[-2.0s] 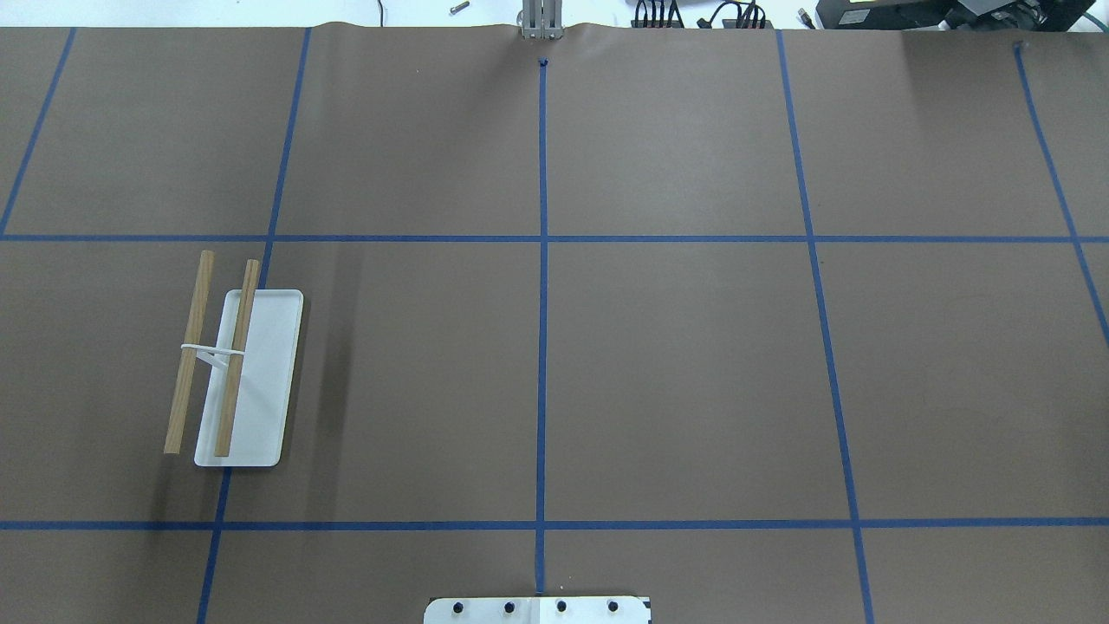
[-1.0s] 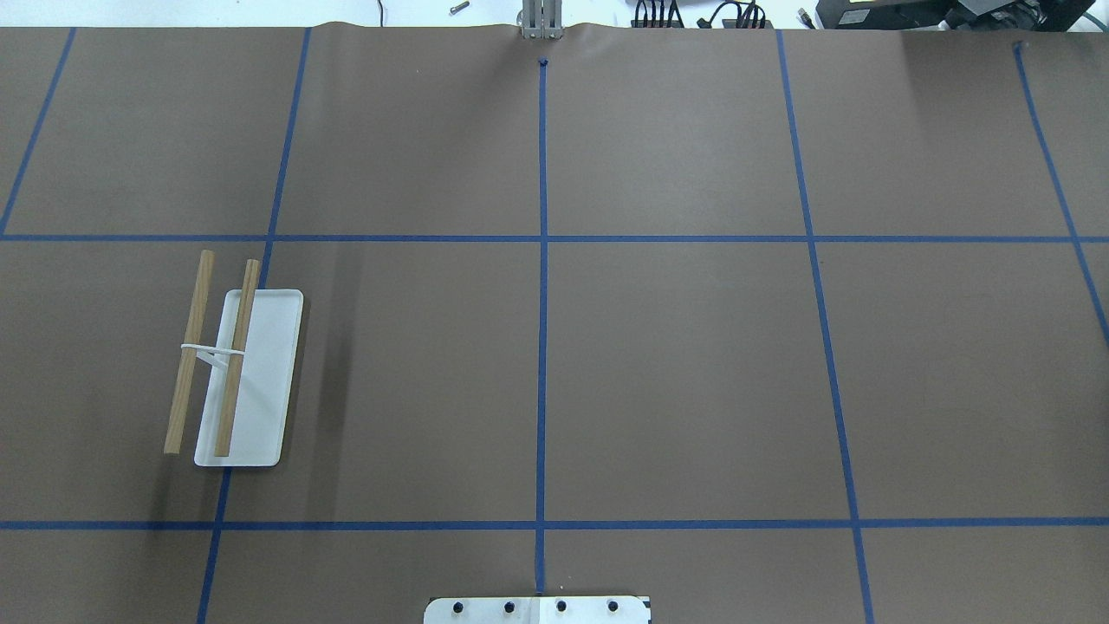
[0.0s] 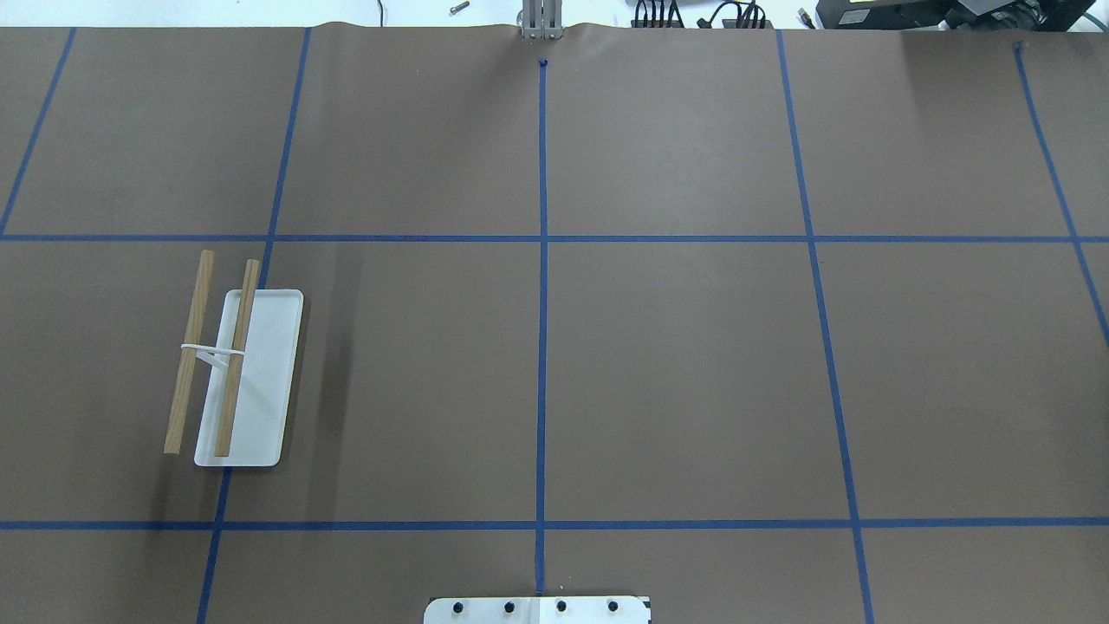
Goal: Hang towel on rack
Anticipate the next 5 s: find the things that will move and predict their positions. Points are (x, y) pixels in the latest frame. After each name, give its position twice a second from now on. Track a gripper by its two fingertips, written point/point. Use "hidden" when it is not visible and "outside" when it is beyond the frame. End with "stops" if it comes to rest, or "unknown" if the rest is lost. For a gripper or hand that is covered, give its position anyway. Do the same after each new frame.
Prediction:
blue towel: hidden hidden hidden (1074, 151) (944, 134) (815, 137) (698, 162) (616, 207) (566, 230) (551, 236) (547, 249)
robot's left gripper: outside outside outside outside outside (44, 101)/(94, 71) (283, 144)/(332, 92) (373, 179)/(417, 117) (448, 228)/(489, 166) (481, 239)/(515, 182) (493, 230)/(517, 190)
robot's right gripper: outside outside outside (1102, 119)/(1103, 119) (980, 99)/(980, 99) (839, 100)/(839, 100) (722, 119)/(723, 119) (631, 164)/(631, 164) (582, 183)/(583, 182) (570, 189)/(571, 188) (561, 202)/(562, 201)

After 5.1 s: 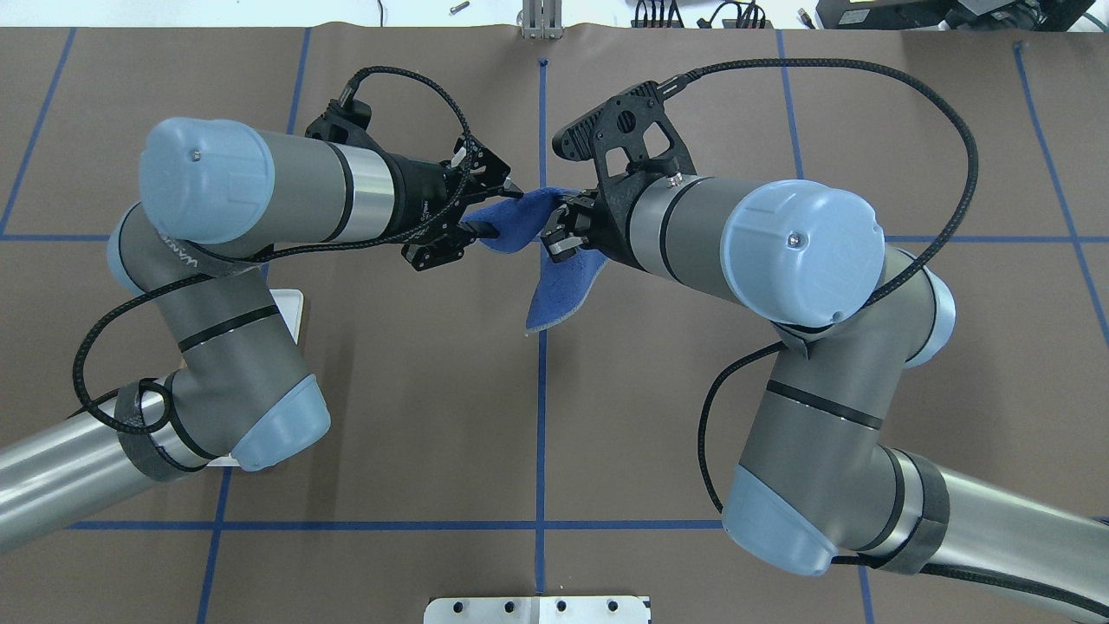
blue towel: (546, 251) (532, 259) (518, 266) (502, 275) (476, 292) (394, 304) (318, 301) (254, 282) (217, 277) (222, 288) (224, 291)
robot's left gripper: (494, 229)/(516, 191) (508, 210)/(509, 210) (511, 207)/(512, 206) (505, 207)/(505, 207) (464, 227)/(465, 227) (369, 272)/(369, 272) (288, 261)/(289, 261) (174, 233)/(175, 234) (87, 274)/(87, 274) (78, 277)/(98, 289) (13, 250)/(62, 269)
robot's right gripper: (560, 204)/(561, 203) (560, 207)/(561, 207) (546, 209)/(564, 201) (583, 201)/(652, 179) (719, 162)/(789, 145) (844, 152)/(905, 126) (964, 133)/(1014, 102) (1068, 138)/outside outside outside outside

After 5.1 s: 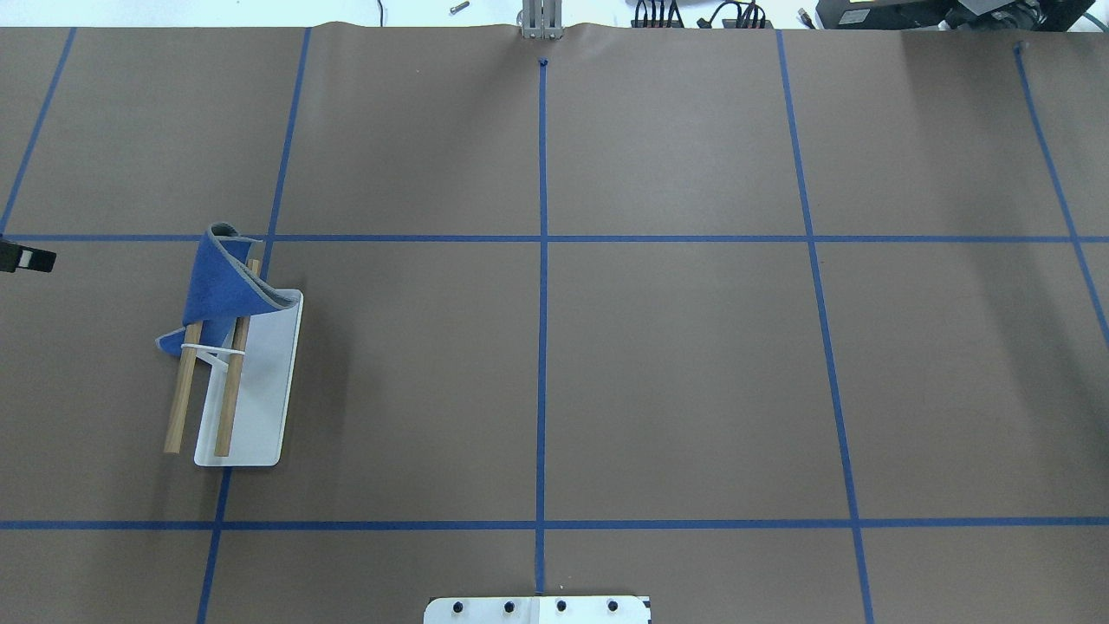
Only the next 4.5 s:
robot's left gripper: outside/(46, 263) outside outside outside stops

